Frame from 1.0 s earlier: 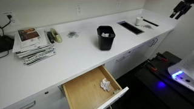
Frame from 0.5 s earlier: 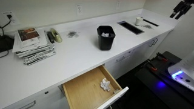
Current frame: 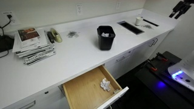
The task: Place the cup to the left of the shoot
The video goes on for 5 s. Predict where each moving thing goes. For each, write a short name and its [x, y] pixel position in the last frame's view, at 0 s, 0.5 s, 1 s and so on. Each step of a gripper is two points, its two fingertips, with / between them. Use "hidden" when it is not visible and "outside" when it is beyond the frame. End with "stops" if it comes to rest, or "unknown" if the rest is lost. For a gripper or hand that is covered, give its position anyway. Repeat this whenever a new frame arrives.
gripper: [175, 18]/[170, 17] [167, 16]/[161, 16] [162, 12]/[156, 13] [161, 11]/[155, 13] [156, 13]/[150, 15] [147, 14]/[142, 15] [140, 16]/[134, 18] [139, 18]/[134, 19] [136, 20]/[134, 21] [135, 20]/[135, 20] [136, 19]/[136, 19]

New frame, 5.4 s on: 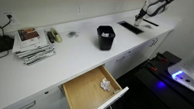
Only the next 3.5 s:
white paper cup: [139, 21] [133, 23] [129, 25] [126, 29] [124, 31] stops
gripper: [136, 20]/[136, 20] [132, 20]/[132, 20] [125, 24]/[125, 24] [122, 28]/[122, 28] [121, 30]/[121, 30] [122, 29]/[120, 31] [124, 25]/[119, 28] [130, 22]/[125, 25]

